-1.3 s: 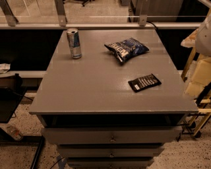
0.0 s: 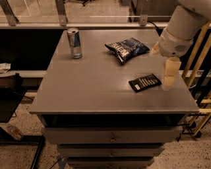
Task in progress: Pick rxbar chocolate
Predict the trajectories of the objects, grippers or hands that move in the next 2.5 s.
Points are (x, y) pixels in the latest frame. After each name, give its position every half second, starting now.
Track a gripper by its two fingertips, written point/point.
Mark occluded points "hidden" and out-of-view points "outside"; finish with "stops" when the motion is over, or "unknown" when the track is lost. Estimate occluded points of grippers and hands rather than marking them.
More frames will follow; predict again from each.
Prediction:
black rxbar chocolate bar: (145, 83) (145, 83) (145, 83) (146, 84) (147, 85) (147, 86)
robot gripper: (166, 89)/(150, 55) (161, 92)/(145, 61) (155, 95)/(141, 67) (154, 94)/(143, 72) (153, 92)/(145, 76) (152, 91)/(146, 79)

